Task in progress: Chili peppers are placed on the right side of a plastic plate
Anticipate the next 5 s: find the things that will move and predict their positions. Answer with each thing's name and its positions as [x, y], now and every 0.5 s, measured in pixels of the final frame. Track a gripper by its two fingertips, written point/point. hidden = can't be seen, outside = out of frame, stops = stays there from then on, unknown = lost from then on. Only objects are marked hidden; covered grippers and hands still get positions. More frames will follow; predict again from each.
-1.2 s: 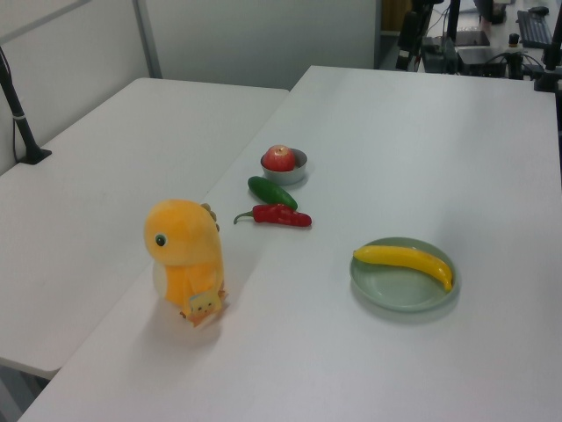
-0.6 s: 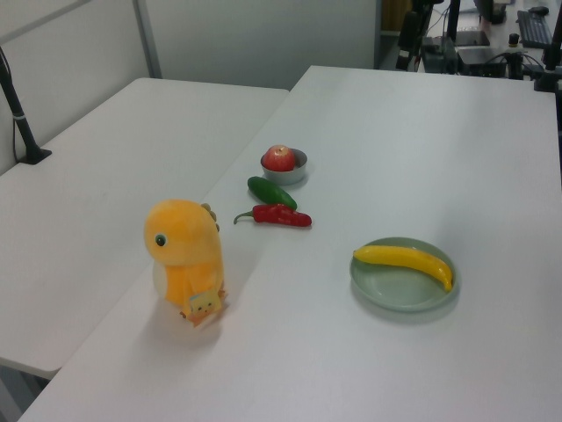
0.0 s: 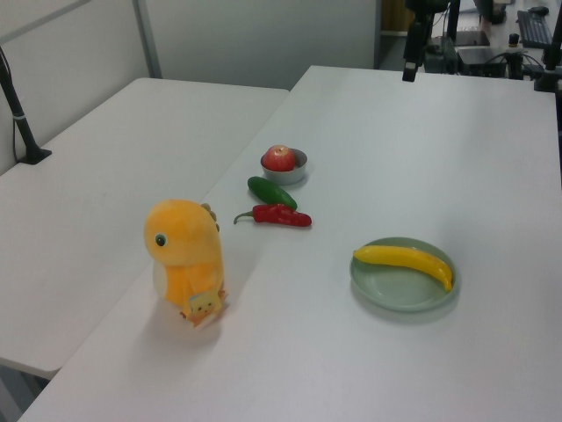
red chili pepper: [278, 215] [278, 215] [278, 215] [278, 215] [278, 215] [278, 215] [278, 215] [276, 215] [281, 188] [296, 155] [358, 142]
black two-finger gripper: [407, 80]/[414, 67] [366, 94]/[374, 81] [320, 130]/[331, 115] [291, 175]/[301, 159] [285, 203]/[295, 187] [286, 219]/[296, 202] [290, 225]/[298, 209] [292, 225]/[297, 214] [298, 197]/[302, 188] [313, 164]/[316, 156] [376, 145]/[377, 136]

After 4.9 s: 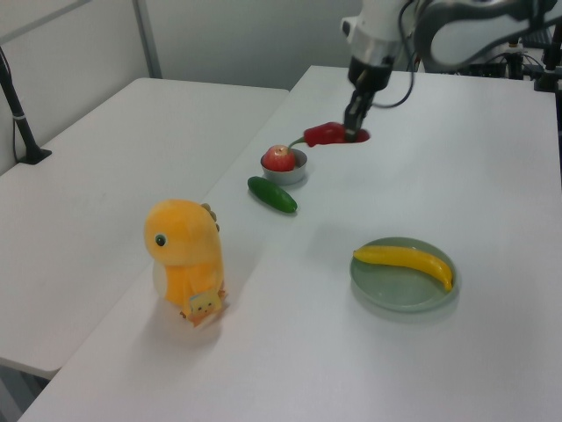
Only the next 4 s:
red chili pepper: [333, 134] [419, 160] [428, 198] [427, 218] [431, 234] stops
black two-finger gripper: [350, 141]/[352, 132] [437, 155]/[437, 145] [447, 193]/[447, 183] [444, 212]/[444, 198] [442, 212]/[443, 192] [428, 169]/[439, 154] [412, 98]/[436, 90] [415, 69]/[439, 62] [420, 65]/[437, 57]

